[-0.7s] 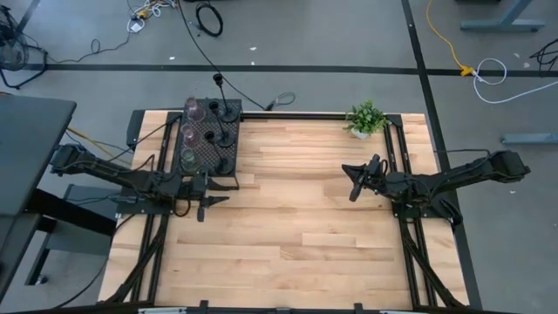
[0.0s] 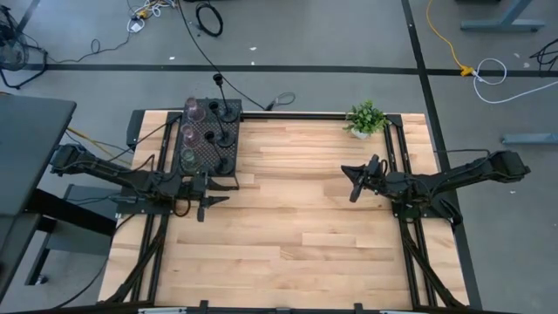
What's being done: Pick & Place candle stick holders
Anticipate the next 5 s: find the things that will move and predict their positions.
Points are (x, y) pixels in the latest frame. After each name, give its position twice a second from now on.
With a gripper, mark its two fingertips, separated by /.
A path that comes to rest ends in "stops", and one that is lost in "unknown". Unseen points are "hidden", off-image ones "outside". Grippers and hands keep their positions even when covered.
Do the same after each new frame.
robot's left gripper: (231, 191)/(230, 198) (226, 186)/(225, 194) (217, 179)/(216, 187) (214, 177)/(213, 185) (214, 177)/(213, 185) (215, 178)/(213, 186) (215, 183)/(214, 191) (217, 195)/(214, 203) stops
robot's right gripper: (341, 167)/(341, 166) (345, 162)/(345, 162) (365, 148)/(365, 148) (373, 143)/(373, 142) stops

